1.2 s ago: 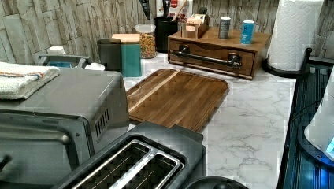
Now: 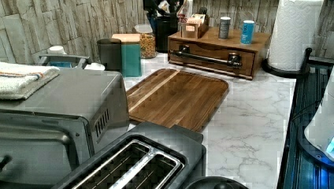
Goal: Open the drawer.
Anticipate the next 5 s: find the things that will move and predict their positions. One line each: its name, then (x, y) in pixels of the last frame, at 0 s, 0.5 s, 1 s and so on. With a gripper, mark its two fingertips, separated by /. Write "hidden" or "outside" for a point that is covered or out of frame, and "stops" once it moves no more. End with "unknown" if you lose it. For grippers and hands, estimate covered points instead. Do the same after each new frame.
wooden drawer with black pipe handle: (214, 53) (214, 53) (214, 53) (214, 53) (214, 53) (214, 53) (214, 53) (214, 53) (213, 55) (212, 56) (208, 59)
black robot gripper: (154, 32)/(170, 25) (174, 33)/(188, 26) (187, 39)/(200, 30) (185, 47)/(198, 37) (183, 55)/(196, 43) (184, 62)/(196, 50) (187, 68)/(198, 56) (188, 72)/(199, 59) (186, 75)/(198, 62) (184, 77)/(196, 64) (179, 83)/(192, 69)

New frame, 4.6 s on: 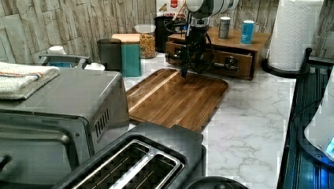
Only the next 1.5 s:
wooden drawer with black pipe handle: (212, 56) (207, 60) (203, 64) (199, 69)
black robot gripper: (184, 78)/(196, 65) (178, 84)/(190, 70) (172, 90)/(185, 76) (167, 96)/(180, 81)

